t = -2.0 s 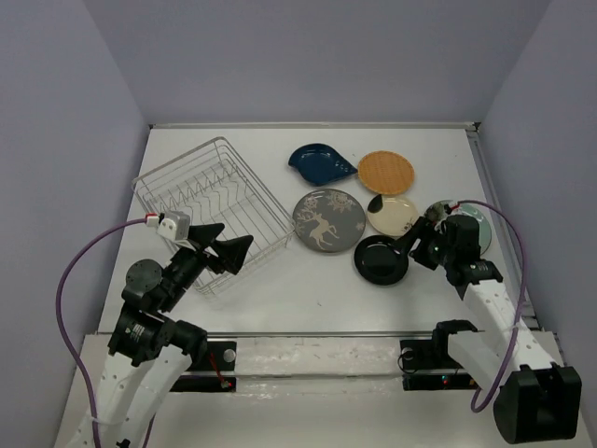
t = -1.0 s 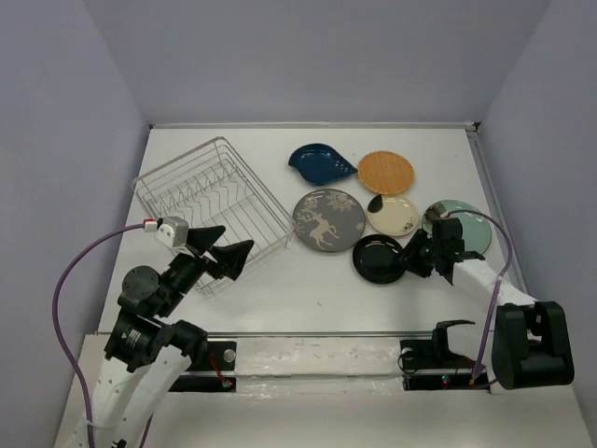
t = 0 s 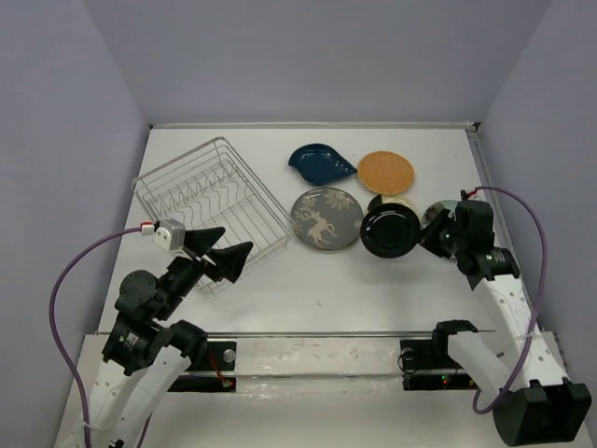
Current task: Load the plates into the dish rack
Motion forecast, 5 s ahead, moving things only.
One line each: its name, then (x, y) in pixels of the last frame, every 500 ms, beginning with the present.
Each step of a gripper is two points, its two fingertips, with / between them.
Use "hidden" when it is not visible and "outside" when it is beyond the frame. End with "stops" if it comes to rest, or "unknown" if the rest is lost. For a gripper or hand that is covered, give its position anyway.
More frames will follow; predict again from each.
small black plate: (390, 231) (340, 172) (264, 149) (245, 160) (241, 156) hidden (233, 176) stops
grey deer plate: (326, 218) (326, 218) (326, 218) (326, 218) (326, 218) (326, 218) (326, 218) (326, 218) (325, 218) (327, 220) (339, 182)
left gripper: (225, 229)/(253, 243) (211, 226)/(241, 233) (191, 225)/(223, 226) (192, 227)/(225, 228) (185, 226)/(218, 225) (183, 227)/(216, 224) (185, 227)/(218, 225) (190, 226)/(222, 227) stops
right gripper: (417, 235)/(419, 241) (366, 175)/(368, 181) (278, 148)/(280, 155) (252, 162)/(254, 167) (246, 160)/(249, 165) (236, 175)/(241, 178) (262, 156)/(266, 190) (351, 219)/(361, 232) (355, 227)/(363, 235) (353, 226)/(357, 232) (365, 186)/(367, 193)

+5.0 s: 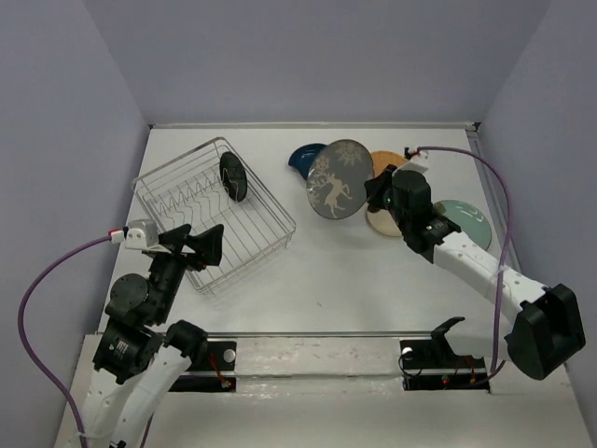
grey deer plate: (340, 179) (297, 134) (244, 148) (237, 151) (229, 166) (227, 173) stops
right gripper: (366, 184)/(368, 190) (324, 136)/(325, 143) (269, 141)/(270, 147) (248, 136)/(252, 141) (230, 150)/(236, 153) (229, 152)/(236, 154) (277, 164)/(287, 168) (389, 215)/(395, 225) (401, 222)/(409, 233) (401, 224)/(408, 234) (407, 225)/(410, 232)

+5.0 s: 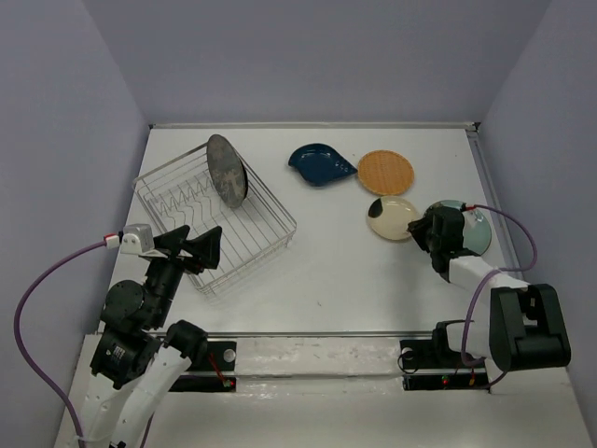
cream plate with dark patch: (394, 218) (393, 219) (388, 217) (344, 188) (257, 149) hidden hidden hidden hidden (216, 186) (216, 186)
left gripper: (188, 226)/(221, 227) (188, 226)/(221, 227) (186, 226)/(219, 226) (168, 229)/(203, 222) (129, 239)/(169, 222) (113, 247)/(154, 227) (114, 247)/(155, 226) (117, 246)/(158, 226) (119, 244)/(161, 225) (124, 243)/(169, 223) (130, 241)/(175, 222)
right gripper: (408, 225)/(410, 231) (407, 232)/(409, 238) (406, 228)/(408, 234) (366, 194)/(368, 202) (266, 153)/(269, 158) (207, 177)/(213, 176) (208, 182)/(214, 181) (209, 185)/(217, 183) (219, 184)/(231, 182) (354, 136)/(343, 163) (400, 203)/(410, 215)

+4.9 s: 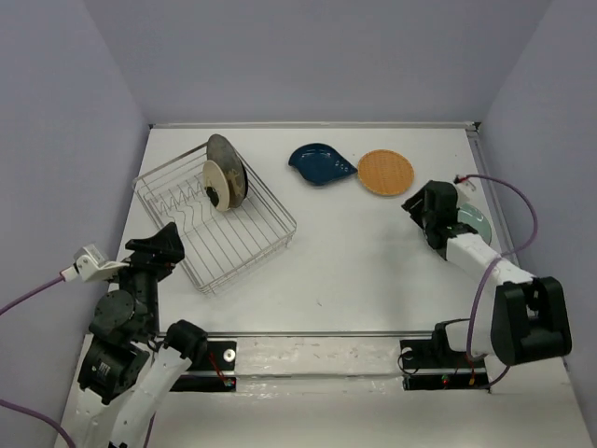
orange woven plate: (385, 173) (385, 173) (385, 173) (394, 174) (357, 137) (258, 136) (187, 151) (195, 159) (201, 172) (208, 184) (209, 186)
right gripper: (402, 205)/(411, 217) (396, 195)/(407, 209) (390, 188)/(396, 198) (405, 187)/(408, 192) (372, 152)/(372, 159) (275, 152)/(277, 157) (195, 174)/(200, 172) (193, 180)/(200, 178) (196, 188)/(202, 186) (199, 190)/(212, 189) (371, 199)/(381, 209)

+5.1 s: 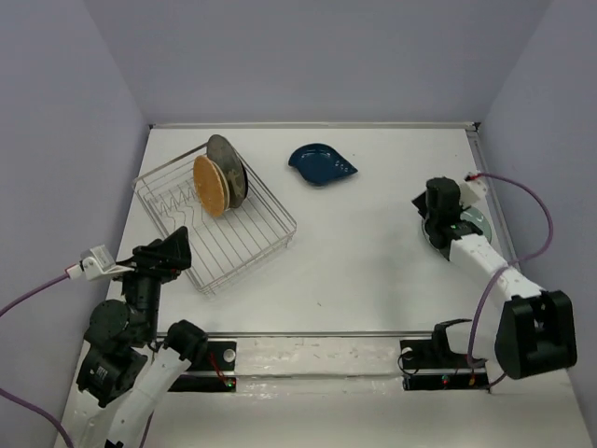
pale green flower plate: (456, 230) (456, 230) (453, 226) (447, 220) (437, 217) (413, 193) (350, 147) (232, 146) (198, 161) (200, 168) (198, 173)
left gripper: (136, 248)/(186, 227) (159, 240)/(187, 230) (160, 240)/(188, 231) (160, 240)/(188, 230) (160, 240)/(188, 230) (160, 238)/(189, 228) (157, 234)/(188, 220) (145, 237)/(185, 219) (134, 240)/(176, 220) stops
right gripper: (412, 201)/(421, 214) (486, 236)/(484, 256) (472, 240)/(478, 253) (460, 238)/(466, 248) (448, 239)/(452, 246) (430, 216)/(434, 222) (379, 165)/(382, 171) (265, 152)/(268, 157) (221, 162)/(224, 167) (201, 172)/(206, 175) (189, 183)/(195, 183)

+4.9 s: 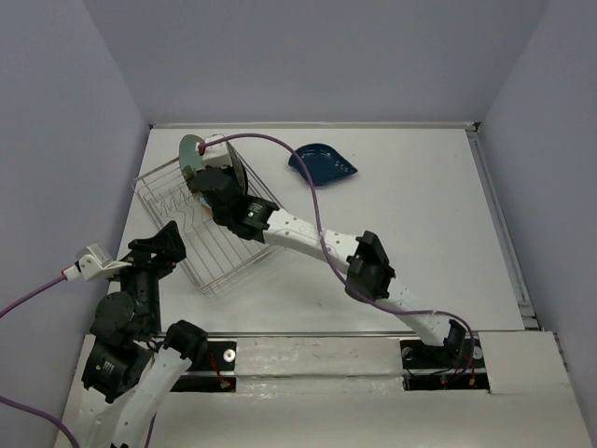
pale green flower plate: (198, 172) (199, 178) (200, 179) (198, 186) stops
dark blue leaf-shaped plate: (322, 164) (322, 164) (322, 164) (322, 164) (322, 164) (322, 164) (321, 164) (319, 168) (313, 170) (240, 137) (176, 190)
left gripper: (131, 242)/(173, 221) (131, 242)/(173, 221) (131, 242)/(173, 221) (131, 242)/(173, 221) (133, 241)/(177, 221) (139, 238)/(182, 220) (145, 232)/(186, 218) (145, 231)/(186, 217) (144, 229)/(183, 216) (138, 223)/(167, 211) (114, 225)/(140, 217)
right gripper: (189, 182)/(195, 182) (188, 188)/(193, 187) (188, 190)/(194, 189) (188, 195)/(200, 194) (293, 146)/(288, 164) (358, 126)/(346, 155) (341, 131)/(334, 155) (343, 154)/(334, 169) (335, 169)/(334, 176) (269, 140)/(270, 149) (186, 190)/(190, 196)

